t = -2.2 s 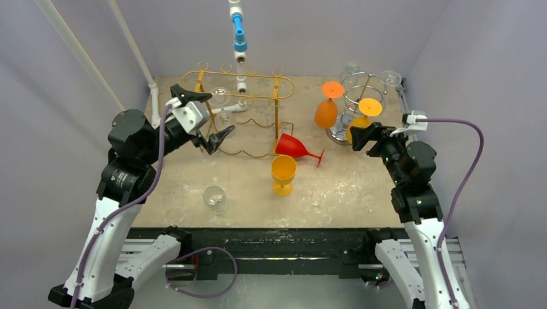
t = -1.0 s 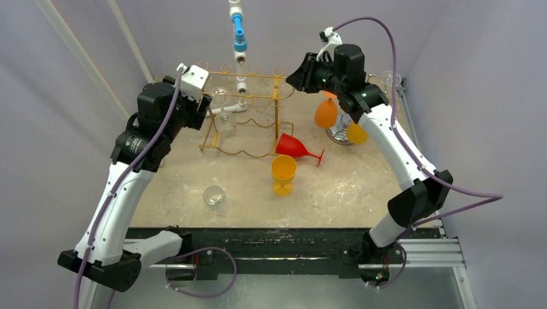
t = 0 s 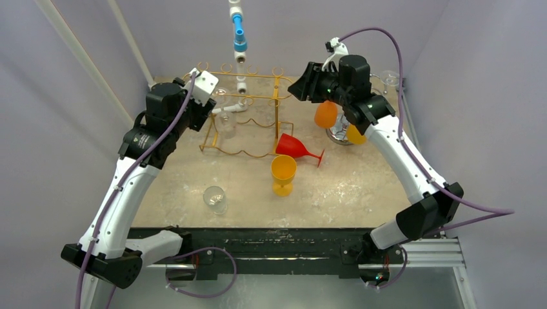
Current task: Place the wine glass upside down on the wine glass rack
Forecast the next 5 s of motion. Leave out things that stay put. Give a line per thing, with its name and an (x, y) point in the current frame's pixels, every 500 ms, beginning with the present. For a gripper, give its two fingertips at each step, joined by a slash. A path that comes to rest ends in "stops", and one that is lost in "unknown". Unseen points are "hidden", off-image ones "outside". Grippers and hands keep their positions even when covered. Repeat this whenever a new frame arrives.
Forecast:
yellow wine glass: (284, 174) (284, 174) (284, 174) (284, 174) (284, 174) (285, 176) (281, 165) (270, 145) (260, 124) (250, 136) (241, 151)
robot's left gripper: (183, 98)/(201, 109) (185, 98)/(201, 108) (188, 95)/(203, 106) (181, 89)/(208, 106) (181, 93)/(210, 111) (190, 105)/(216, 125) (205, 115)/(228, 138) (221, 126)/(240, 147) (238, 128)/(241, 131) (220, 119)/(221, 121) (223, 127)/(223, 128)
robot's right gripper: (290, 88)/(301, 88) (292, 88)/(295, 89) (293, 88)/(308, 89) (298, 135)/(320, 130) (288, 168)/(304, 164) (297, 168)/(298, 168) (304, 141)/(305, 141) (296, 107)/(296, 106) (284, 106)/(285, 105) (282, 154)/(296, 133) (271, 161)/(281, 138)

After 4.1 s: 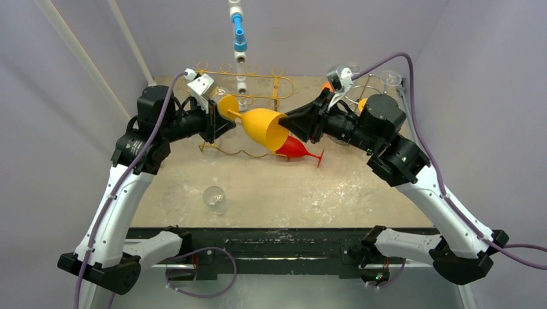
yellow wine glass: (256, 125) (247, 140) (238, 155) (232, 166) (241, 152) (249, 137) (250, 130) (249, 126) (247, 121) stops
robot's left gripper: (235, 123)/(236, 124) (216, 125)/(217, 127) (224, 125)/(224, 127) (227, 128)/(227, 130) (226, 128)/(226, 129) (219, 112)/(225, 144) (201, 110)/(217, 145) (194, 107)/(214, 140) stops
robot's right gripper: (280, 119)/(285, 114) (286, 157)/(300, 136) (257, 172)/(266, 149) (230, 190)/(236, 164) (226, 189)/(235, 165) (241, 165)/(254, 146) (239, 158)/(254, 142) (237, 144)/(252, 130) (238, 139)/(252, 127) stops

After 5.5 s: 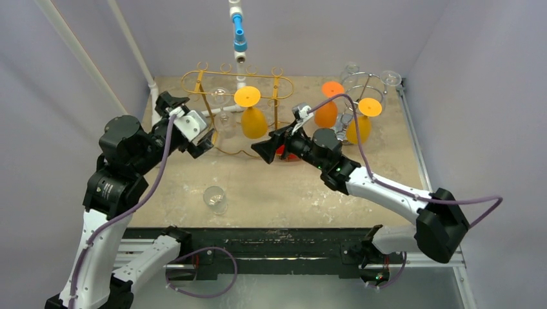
yellow wine glass: (251, 114) (250, 116) (250, 116) (250, 116) (250, 116) (249, 120) (248, 124) (244, 131) (243, 135) (246, 134) (248, 134)
red wine glass: (298, 149) (298, 149) (298, 149) (298, 149) (298, 149) (298, 151) (300, 156) (304, 173) (309, 187) (316, 197) (322, 208)
gold wire glass rack: (242, 110) (242, 110) (242, 110) (242, 110) (242, 110) (242, 112) (243, 115) (245, 122) (248, 125) (251, 127) (252, 127)
robot's left gripper: (189, 98)/(214, 128) (179, 84)/(202, 100) (182, 100)/(190, 106) (181, 100)/(189, 106) (174, 97)/(180, 101) (177, 93)/(183, 97) (179, 91)/(185, 95) (181, 88)/(187, 92) (190, 87)/(195, 91) (184, 81)/(196, 89) (181, 75)/(197, 86)
robot's right gripper: (252, 145)/(269, 133) (275, 95)/(297, 89) (290, 89)/(306, 87) (290, 88)/(300, 87) (290, 90)/(293, 90) (291, 94)/(294, 94) (293, 102)/(295, 102) (288, 123)/(291, 123) (285, 132)/(295, 131) (297, 113)/(321, 107) (264, 91)/(286, 84)

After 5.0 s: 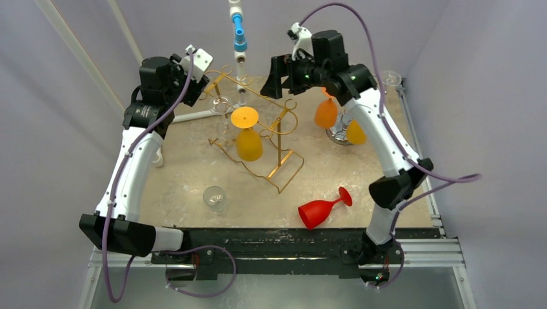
red wine glass: (323, 209) (332, 222) (335, 228) stops
gold wire glass rack: (252, 127) (252, 127) (252, 127) (255, 130) (259, 132) (263, 133) (269, 131) (270, 130) stops
clear wine glass: (226, 121) (226, 121) (226, 121) (228, 123) (231, 124) (236, 123) (244, 116) (244, 107) (245, 106) stops
robot's left gripper: (181, 75)/(197, 86) (173, 76)/(190, 88) (171, 77)/(188, 89) (170, 78)/(187, 91) (171, 79)/(188, 91) (177, 88)/(193, 100) stops
robot's right gripper: (262, 91)/(283, 85) (248, 95)/(263, 88) (250, 98)/(254, 97) (253, 101)/(256, 100) (259, 101)/(261, 101) (266, 99)/(268, 100) (276, 95)/(277, 96) (275, 94)/(277, 96) (276, 92)/(286, 103) (285, 96)/(301, 107) (278, 87)/(294, 90)

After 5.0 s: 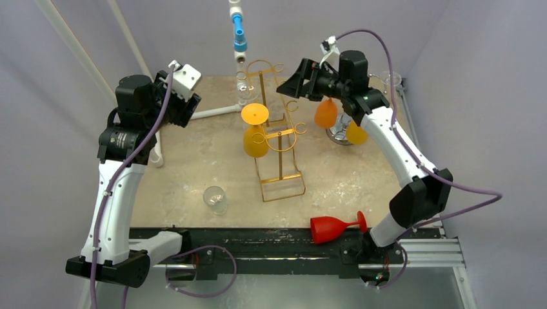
yellow wine glass: (256, 131) (256, 131) (256, 131) (256, 132) (249, 125) (244, 115) (239, 108) (236, 105) stops
gold wire glass rack: (273, 131) (273, 131) (273, 131) (274, 131) (268, 128) (263, 123) (260, 119) stops
clear wine glass: (249, 107) (249, 107) (248, 108) (249, 108) (247, 101) (249, 95) (248, 91) (246, 88) stops
robot's left gripper: (176, 92)/(193, 104) (174, 92)/(191, 104) (172, 92)/(190, 104) (175, 94)/(192, 106) (185, 94)/(201, 106) (194, 95)/(209, 107) (201, 107)/(215, 122) (206, 121)/(226, 139) (207, 116)/(227, 134) (205, 113)/(224, 130) (208, 112)/(223, 138)
robot's right gripper: (278, 89)/(294, 92) (275, 103)/(288, 104) (279, 107)/(281, 108) (280, 108)/(280, 108) (275, 103)/(275, 104) (272, 99)/(272, 100) (263, 95)/(264, 97) (262, 92)/(263, 95) (263, 87)/(270, 102) (287, 75)/(303, 87) (285, 44)/(304, 47)

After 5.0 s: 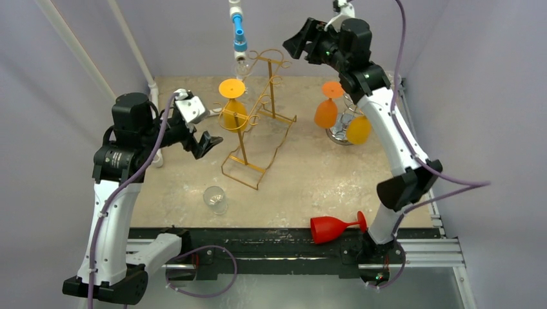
yellow wine glass: (233, 106) (233, 106) (233, 106) (233, 106) (236, 107) (234, 111) (233, 112) (233, 112) (238, 108) (239, 101) (241, 96)
clear wine glass: (244, 87) (244, 87) (244, 87) (244, 87) (246, 89) (246, 92) (245, 92) (245, 92) (252, 91) (259, 87) (264, 86)
robot's left gripper: (208, 112)/(223, 138) (221, 110)/(231, 139) (222, 110)/(228, 132) (222, 116)/(227, 133) (222, 122)/(223, 126) (218, 117)/(221, 129) (219, 125)/(224, 146) (232, 131)/(234, 142) (229, 127)/(230, 133) (219, 115)/(221, 121) (209, 106)/(211, 111)
robot's right gripper: (285, 44)/(304, 47) (277, 59)/(293, 60) (275, 54)/(287, 56) (276, 55)/(280, 56) (282, 59)/(285, 60) (278, 60)/(281, 61) (280, 61)/(282, 62) (280, 61)/(283, 62) (288, 63)/(291, 64) (297, 66)/(300, 68) (300, 73)/(303, 75)

